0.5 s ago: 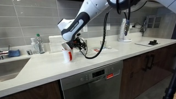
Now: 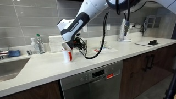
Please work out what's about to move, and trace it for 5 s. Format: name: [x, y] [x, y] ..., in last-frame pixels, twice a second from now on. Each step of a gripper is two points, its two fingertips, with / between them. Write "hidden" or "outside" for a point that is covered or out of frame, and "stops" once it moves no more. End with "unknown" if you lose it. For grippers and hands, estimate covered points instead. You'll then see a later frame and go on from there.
small white cup: [83, 50] [82, 50] [82, 50] [82, 50] [82, 50] [82, 50] [82, 48] [82, 47] [82, 46] [83, 46] [83, 47]
gripper: [85, 49]/[82, 49] [85, 49]/[82, 49] [85, 49]/[83, 49] [85, 49]/[83, 49] [84, 49]/[84, 49] [84, 49]/[84, 49] [85, 47]/[84, 47] [85, 45]/[84, 45] [85, 44]/[85, 44] [86, 45]/[85, 45] [86, 46]/[85, 46]

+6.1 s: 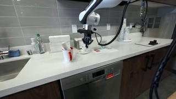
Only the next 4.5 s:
gripper: [87, 48]/[87, 48] [87, 48]/[86, 48] [87, 49]/[86, 49] [87, 49]/[86, 49] [87, 50]/[86, 49] [87, 50]/[86, 49] [87, 50]/[85, 49] [89, 47]/[83, 45] [91, 41]/[83, 40] [96, 34]/[87, 35]

